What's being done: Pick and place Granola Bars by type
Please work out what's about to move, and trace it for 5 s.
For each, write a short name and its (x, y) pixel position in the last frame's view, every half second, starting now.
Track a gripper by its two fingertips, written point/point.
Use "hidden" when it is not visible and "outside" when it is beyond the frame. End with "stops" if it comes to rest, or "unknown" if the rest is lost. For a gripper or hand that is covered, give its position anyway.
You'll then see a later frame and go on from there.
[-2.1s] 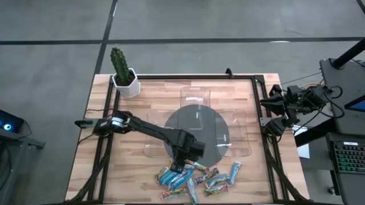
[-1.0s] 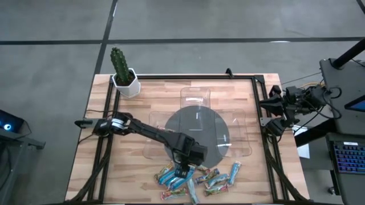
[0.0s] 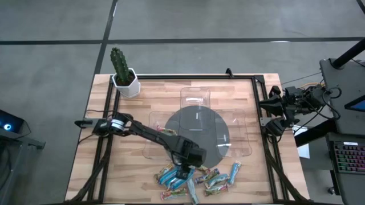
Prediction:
blue granola bar: (184, 166) (184, 166) (185, 166) (188, 167) (189, 155) (187, 142) (174, 137) (163, 135) (165, 138) stops
robot's left gripper: (190, 165)/(188, 171) (187, 164)/(186, 170) (185, 164)/(184, 169) (186, 166)/(186, 167) (193, 162)/(193, 163) (182, 142)/(182, 143) (169, 135)/(169, 136) (159, 138)/(159, 139) (163, 140)/(163, 141) stops

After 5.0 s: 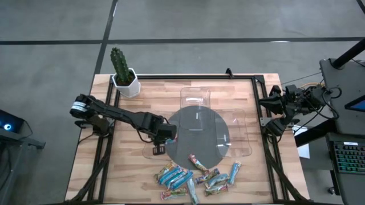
robot's left gripper: (163, 140)/(163, 140) (162, 138)/(162, 143) (161, 141)/(162, 145) (162, 143)/(162, 143) (168, 140)/(168, 140) (172, 121)/(172, 121) (158, 108)/(158, 108) (148, 104)/(148, 104) (140, 110)/(140, 110) (145, 111)/(145, 111) (136, 108)/(136, 108)

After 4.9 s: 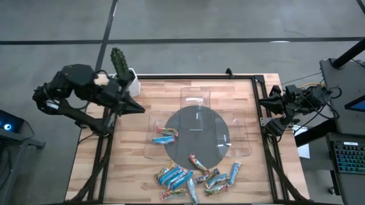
robot's left gripper: (143, 111)/(143, 111) (122, 102)/(122, 102) (133, 112)/(133, 112) stops
robot's right gripper: (259, 103)/(258, 101) (258, 103)/(258, 101) (257, 103)/(257, 101) (272, 89)/(271, 87) (262, 101)/(261, 98) (264, 113)/(262, 110) (250, 122)/(248, 119) (237, 133)/(236, 131) (224, 133)/(224, 132) (211, 135)/(211, 135) (201, 149)/(201, 149)

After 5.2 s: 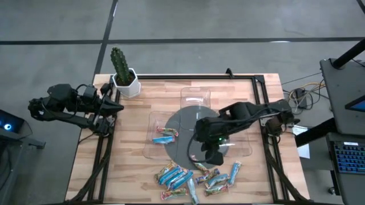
robot's right gripper: (202, 149)/(202, 149) (198, 152)/(198, 152) (196, 153)/(196, 153) (198, 153)/(198, 153) (196, 159)/(196, 159) (198, 166)/(198, 166) (193, 170)/(194, 163) (194, 170)/(198, 160) (193, 166)/(199, 158) stops

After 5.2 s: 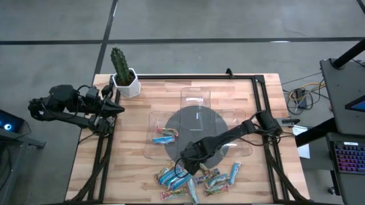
green and red granola bar: (201, 164) (201, 164) (200, 163) (184, 149) (171, 134) (164, 129) (163, 133) (160, 143) (164, 149) stops
robot's left gripper: (132, 113)/(132, 113) (133, 113)/(133, 113) (133, 113)/(133, 113) (133, 113)/(133, 113) (133, 112)/(133, 112) (133, 112)/(133, 112) (133, 112)/(133, 112) (133, 112)/(133, 112) (133, 112)/(133, 112) (133, 111)/(133, 111) (140, 106)/(140, 108)
robot's right gripper: (194, 165)/(199, 159) (196, 163)/(198, 161) (195, 161)/(195, 161) (178, 146)/(178, 145) (168, 130)/(168, 130) (158, 126)/(158, 125) (155, 131)/(155, 131) (155, 138)/(156, 135) (152, 137)/(154, 132) (197, 101)/(195, 95) (231, 97)/(230, 92)

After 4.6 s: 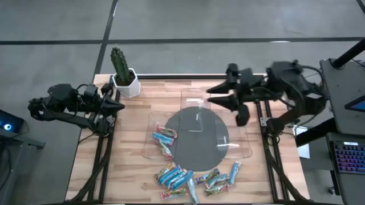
robot's left gripper: (133, 110)/(133, 110) (143, 105)/(142, 108) (150, 104)/(149, 108) (152, 105)/(152, 108) (157, 127)/(157, 127) (168, 158)/(168, 158) (163, 193)/(163, 193) (161, 202)/(161, 202) outside outside (168, 203)/(168, 203)
robot's right gripper: (208, 99)/(207, 92) (235, 97)/(234, 92) (251, 98)/(250, 93) (259, 96)/(258, 96) (267, 90)/(267, 90) (267, 89)/(267, 89) (262, 93)/(262, 93) (261, 89)/(261, 89) (260, 91)/(260, 91) stops

